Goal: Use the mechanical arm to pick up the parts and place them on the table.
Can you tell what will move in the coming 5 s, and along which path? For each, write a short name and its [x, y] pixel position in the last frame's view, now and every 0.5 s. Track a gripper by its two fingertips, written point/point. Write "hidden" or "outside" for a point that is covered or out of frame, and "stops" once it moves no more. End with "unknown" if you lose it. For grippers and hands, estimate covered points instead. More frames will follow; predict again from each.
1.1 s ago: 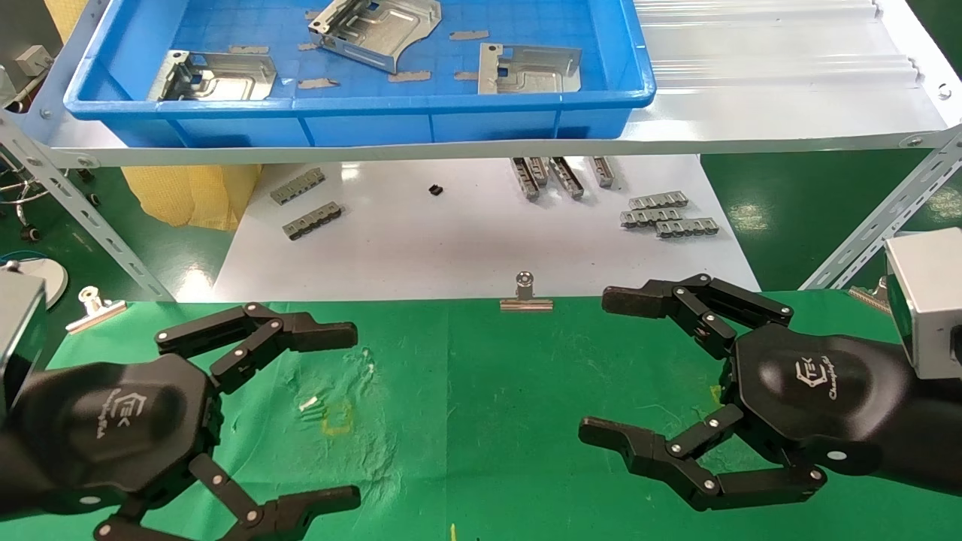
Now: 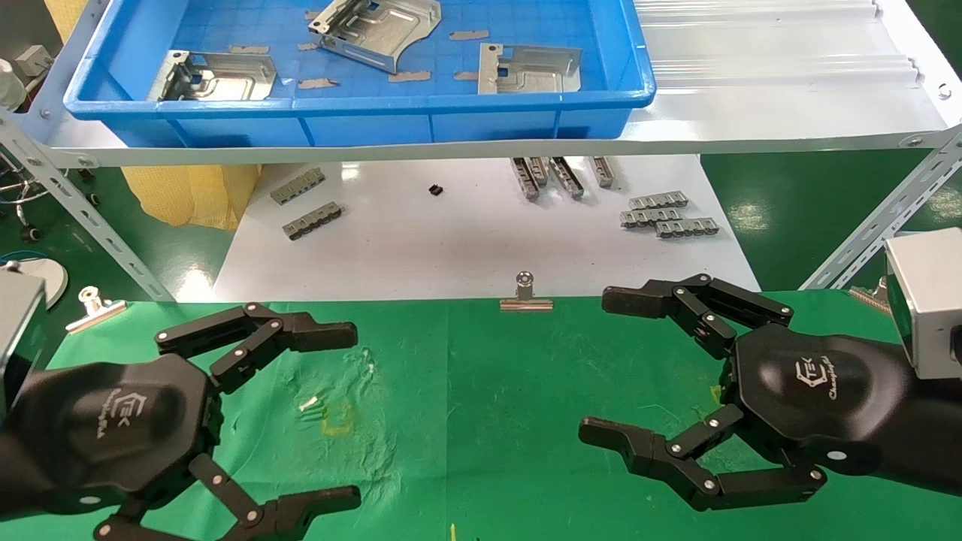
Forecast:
robot's left gripper: [355, 476]/[352, 342] [355, 476]/[352, 342] [355, 476]/[352, 342] [355, 476]/[352, 342] [355, 476]/[352, 342] [360, 434]/[353, 307] [374, 113]/[335, 46] outside [373, 1]/outside [369, 3]/outside outside
robot's right gripper: [590, 424]/[603, 293] [587, 417]/[599, 296] [575, 392]/[584, 311] [569, 363]/[573, 333] [569, 351]/[570, 344] [569, 351]/[570, 344] [569, 351]/[570, 344] [569, 351]/[570, 344] [569, 353]/[570, 342] [569, 371]/[575, 326] [579, 403]/[590, 304]

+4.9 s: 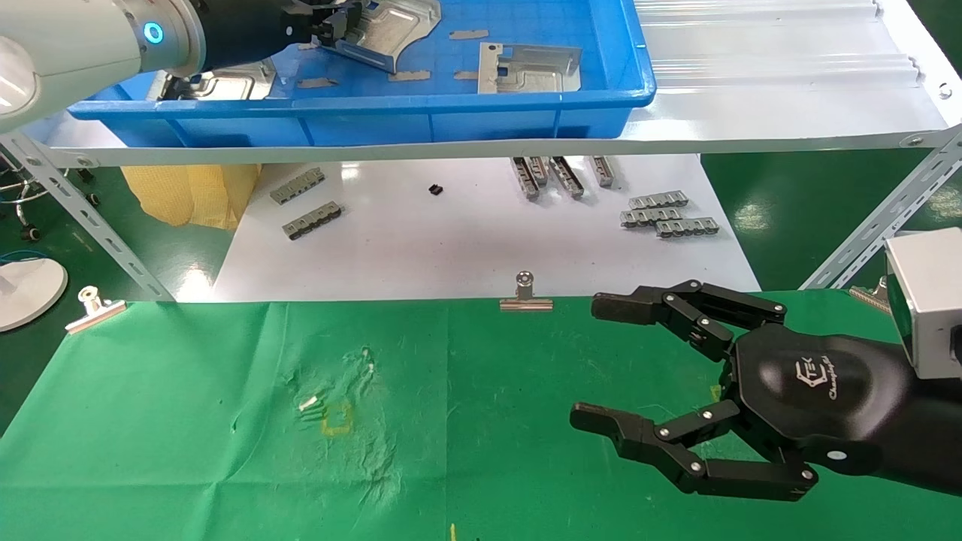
silver stamped metal plate: [377, 29] [400, 5] [415, 51] [394, 145] [355, 298] [336, 391] [329, 445] [337, 406] stops
robot's left gripper: outside outside outside [377, 81]/[374, 67] [351, 245]/[350, 230] [346, 379]/[348, 367] [346, 389]/[348, 379] [345, 365]/[346, 355] [361, 360]/[360, 337] [364, 364]/[356, 314] [378, 376]/[366, 306]
robot's right gripper: [576, 397]/[587, 308] [588, 419]/[600, 295] stops

